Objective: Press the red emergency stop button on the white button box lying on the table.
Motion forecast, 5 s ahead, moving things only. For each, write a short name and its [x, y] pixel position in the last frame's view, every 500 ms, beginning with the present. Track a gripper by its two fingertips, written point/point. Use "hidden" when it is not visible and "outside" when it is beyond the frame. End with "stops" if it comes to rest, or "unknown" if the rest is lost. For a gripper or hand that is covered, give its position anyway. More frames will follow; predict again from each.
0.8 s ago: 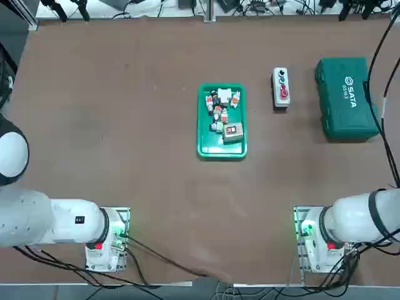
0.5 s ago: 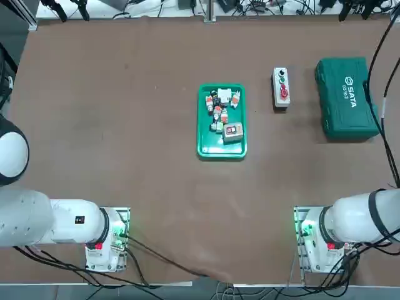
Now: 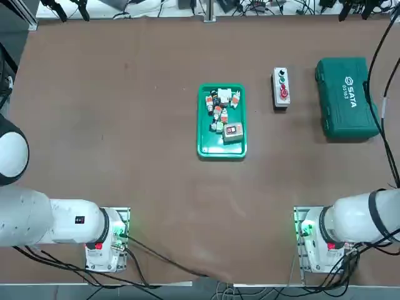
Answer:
right gripper: [341, 21]/[364, 19] [341, 24]/[364, 22] [340, 28]/[360, 26] [346, 35]/[351, 35] [332, 48]/[337, 48] [309, 64]/[314, 63] [295, 77]/[299, 77] [288, 87]/[292, 87] [284, 90]/[288, 90] [283, 94]/[286, 94] [283, 95]/[286, 95]

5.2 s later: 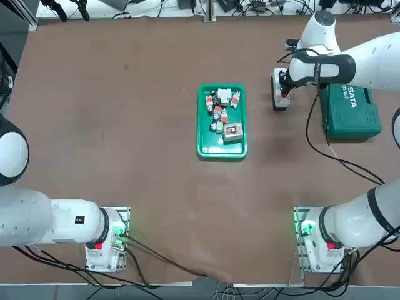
right gripper: [283, 95]/[286, 95] [283, 95]/[286, 95] [282, 95]/[286, 95] [282, 95]/[286, 95] [285, 89]/[289, 89] [298, 68]/[305, 68] [317, 41]/[334, 42] [338, 29]/[360, 30] [347, 20]/[371, 19] [341, 20]/[365, 18] [340, 26]/[363, 23]

